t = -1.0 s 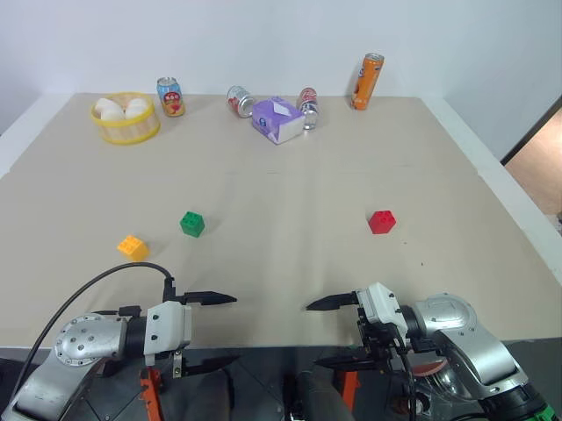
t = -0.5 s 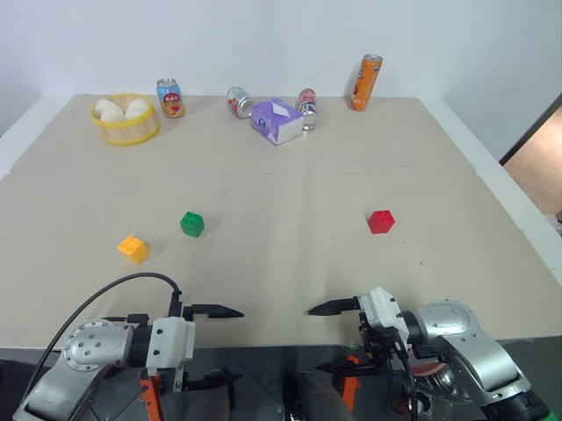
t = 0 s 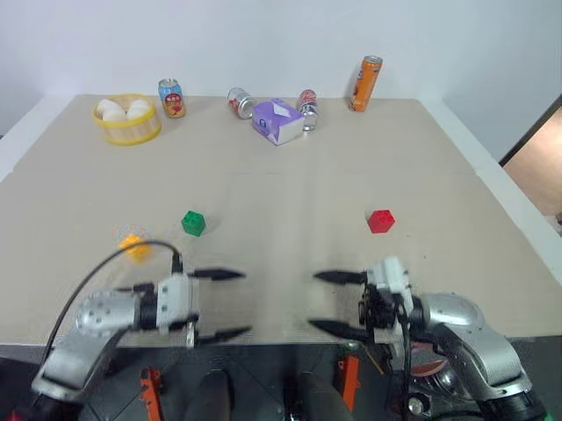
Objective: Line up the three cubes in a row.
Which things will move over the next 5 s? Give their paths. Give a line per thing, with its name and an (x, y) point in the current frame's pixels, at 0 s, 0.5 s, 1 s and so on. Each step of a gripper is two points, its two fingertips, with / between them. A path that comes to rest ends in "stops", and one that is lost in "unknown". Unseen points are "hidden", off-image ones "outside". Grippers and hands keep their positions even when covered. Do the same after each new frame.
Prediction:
red cube: (381, 222) (377, 220) (377, 220) (374, 216) (350, 206) (306, 264) (309, 275) stops
green cube: (192, 224) (191, 225) (191, 225) (189, 226) (184, 227) (184, 227) (184, 227) (184, 227) (184, 227) (185, 227) (198, 236)
left gripper: (246, 275)/(253, 328) (291, 196)/(317, 229) (312, 207)/(336, 242) (311, 202)/(337, 236) (278, 211)/(301, 246) (244, 259)/(253, 305) (244, 258)/(254, 303) (216, 244)/(236, 276) (189, 231)/(217, 248) (176, 223)/(208, 232) (196, 231)/(215, 239)
right gripper: (313, 275)/(306, 321) (382, 183)/(344, 192) (390, 205)/(362, 204) (378, 211)/(357, 215) (350, 202)/(331, 210) (292, 257)/(293, 278) (295, 270)/(298, 290) (283, 240)/(282, 267) (270, 211)/(266, 244) (264, 193)/(257, 231) (273, 200)/(268, 239)

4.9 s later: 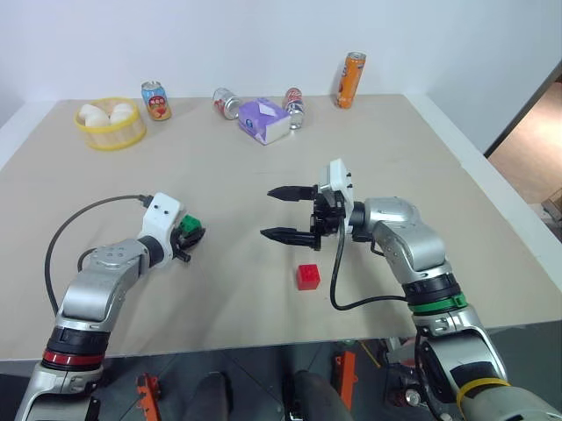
green cube: (189, 227) (235, 271) (253, 282) (254, 282) (253, 282) (254, 282) (255, 282) (255, 282) (252, 282) stops
yellow cube: hidden (122, 254) (122, 254) (122, 254) (121, 256) (122, 255) (120, 255) (143, 256) (204, 276) (212, 279) (207, 281)
left gripper: (184, 223)/(205, 228) (247, 263)/(252, 283) (263, 275)/(267, 295) (264, 256)/(271, 290) (193, 212)/(214, 242) (128, 227)/(158, 247) (111, 244)/(143, 258) (142, 248)/(164, 260) (210, 268)/(219, 288) (220, 269)/(225, 294) (216, 270)/(219, 303)
right gripper: (267, 193)/(260, 232) (297, 228)/(301, 271) (305, 233)/(307, 278) (305, 231)/(307, 277) (288, 212)/(292, 258) (261, 207)/(266, 253) (250, 207)/(255, 254) (260, 210)/(265, 257) (284, 224)/(287, 270) (292, 227)/(290, 272) (290, 225)/(289, 271)

